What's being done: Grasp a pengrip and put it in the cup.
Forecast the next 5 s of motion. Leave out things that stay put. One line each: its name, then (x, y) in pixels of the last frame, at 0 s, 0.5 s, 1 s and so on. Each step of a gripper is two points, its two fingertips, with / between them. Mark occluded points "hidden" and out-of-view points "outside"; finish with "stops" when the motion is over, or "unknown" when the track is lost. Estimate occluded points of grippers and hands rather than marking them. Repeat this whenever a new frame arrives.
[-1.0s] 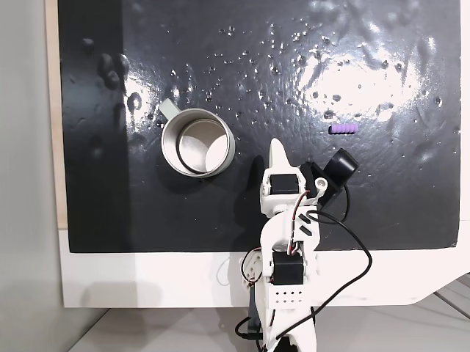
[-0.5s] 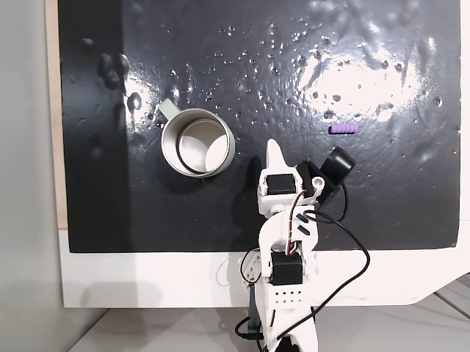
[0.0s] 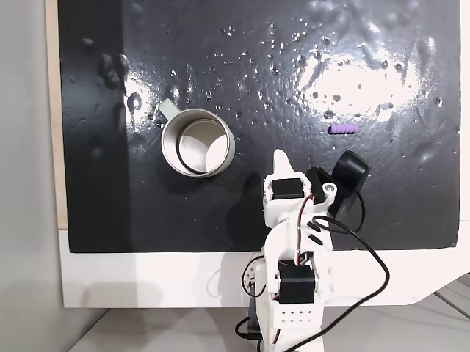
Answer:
purple pen grip: (344, 128) (344, 128) (344, 128) (344, 128) (344, 128) (344, 128) (345, 141) (352, 142) (361, 145) hidden hidden
gripper: (284, 153)/(284, 153) (317, 160)/(317, 157) (358, 154)/(363, 124) (371, 141)/(373, 112) (350, 137)/(349, 110) (345, 142)/(343, 116) (346, 147)/(345, 139) (353, 143)/(353, 142) (365, 145)/(365, 144) (311, 142)/(311, 140) (228, 148)/(228, 147)

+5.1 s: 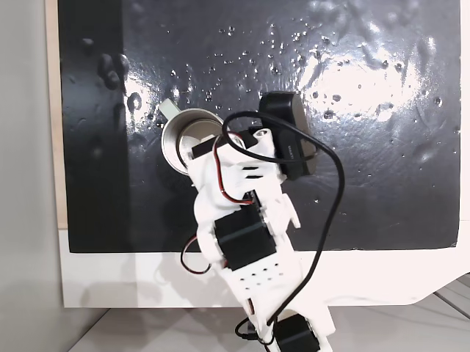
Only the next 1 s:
gripper: (214, 148)/(214, 147) (195, 151)/(187, 137) (193, 152)/(171, 116)

